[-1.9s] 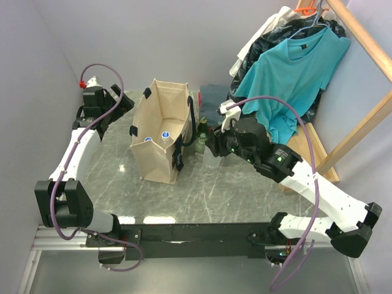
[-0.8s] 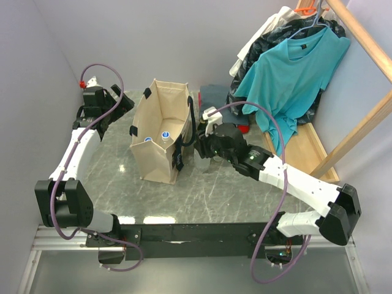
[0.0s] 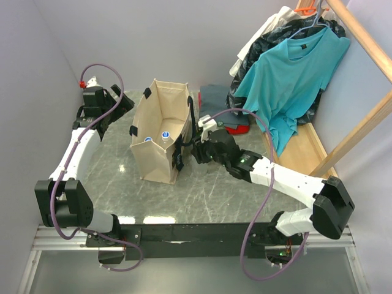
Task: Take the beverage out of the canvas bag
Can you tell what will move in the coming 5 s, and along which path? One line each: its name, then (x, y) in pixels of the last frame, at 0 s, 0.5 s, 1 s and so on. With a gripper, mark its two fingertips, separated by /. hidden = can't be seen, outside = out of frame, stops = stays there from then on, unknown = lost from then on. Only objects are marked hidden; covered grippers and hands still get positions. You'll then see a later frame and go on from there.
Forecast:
robot's right gripper: (192, 151)/(200, 146) (191, 149)/(199, 145) (188, 144)/(198, 138) (187, 135)/(199, 128) (162, 108)/(175, 99) (150, 117)/(160, 108) (162, 134)/(171, 125) (159, 133)/(168, 124) (161, 135)/(172, 126) (165, 136)/(176, 127) (167, 137)/(177, 128)

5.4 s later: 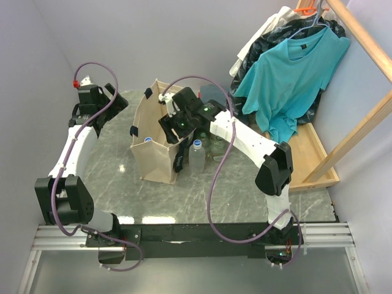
robot's right gripper: (168, 142)/(179, 133) (171, 144)/(182, 134) (170, 145)/(181, 135) (174, 143)/(175, 142) (174, 144)/(175, 142) (170, 147)/(178, 139) stops

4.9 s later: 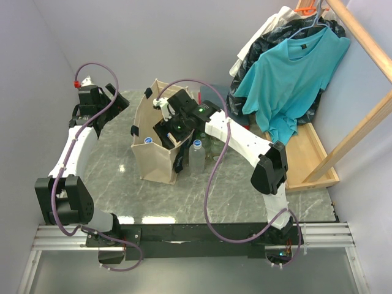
robot's right gripper: (165, 148)/(177, 136) (166, 150)/(178, 137) (163, 151)/(175, 139) (168, 147)/(171, 143) (170, 145)/(170, 145) (170, 144)/(170, 144) (168, 146)/(172, 142) (164, 147)/(174, 137) (161, 144)/(172, 133) (158, 143)/(168, 131) (160, 141)/(165, 136)

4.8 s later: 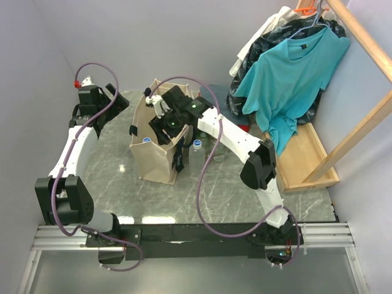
clear water bottle with blue cap: (165, 149) (165, 149) (166, 149) (166, 148) (169, 146) (170, 140) (170, 135) (170, 131) (169, 128) (170, 125) (172, 122)
robot's right gripper: (159, 144)/(167, 135) (159, 140)/(164, 135) (160, 140)/(164, 135) (161, 139)/(165, 134) (164, 138)/(169, 133) (164, 133)/(169, 128) (164, 127)/(169, 122) (163, 119)/(169, 114) (161, 115)/(167, 110) (160, 114)/(166, 108) (162, 108)/(168, 102)

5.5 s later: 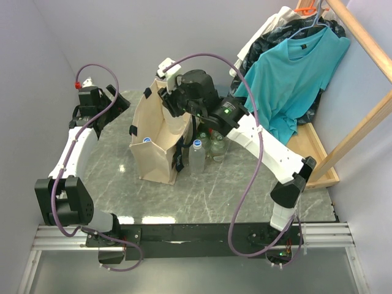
clear water bottle with blue cap: (173, 118) (180, 115) (185, 116) (195, 115) (211, 122) (222, 131) (223, 141) (223, 149) (220, 156) (218, 159) (215, 160)
robot's right gripper: (163, 102)/(169, 96) (167, 92)/(174, 85) (172, 95)/(180, 88) (183, 93)/(191, 86) (203, 97)/(212, 92) (217, 107)/(226, 102) (218, 123)/(226, 120) (221, 129)/(229, 127) (217, 138)/(225, 136) (215, 145)/(223, 142) (212, 144)/(220, 141)

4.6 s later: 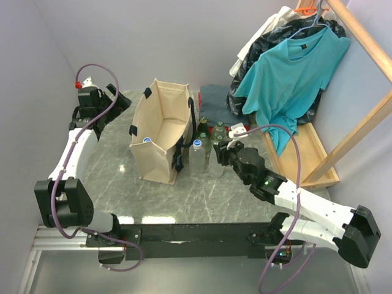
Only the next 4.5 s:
robot's right gripper: (215, 144)/(222, 141) (212, 145)/(219, 142) (211, 145)/(218, 142) (206, 134)/(222, 129) (196, 112)/(214, 103) (168, 110)/(184, 98) (149, 114)/(162, 102) (144, 125)/(155, 114) (145, 138)/(156, 127) (144, 146)/(154, 133)

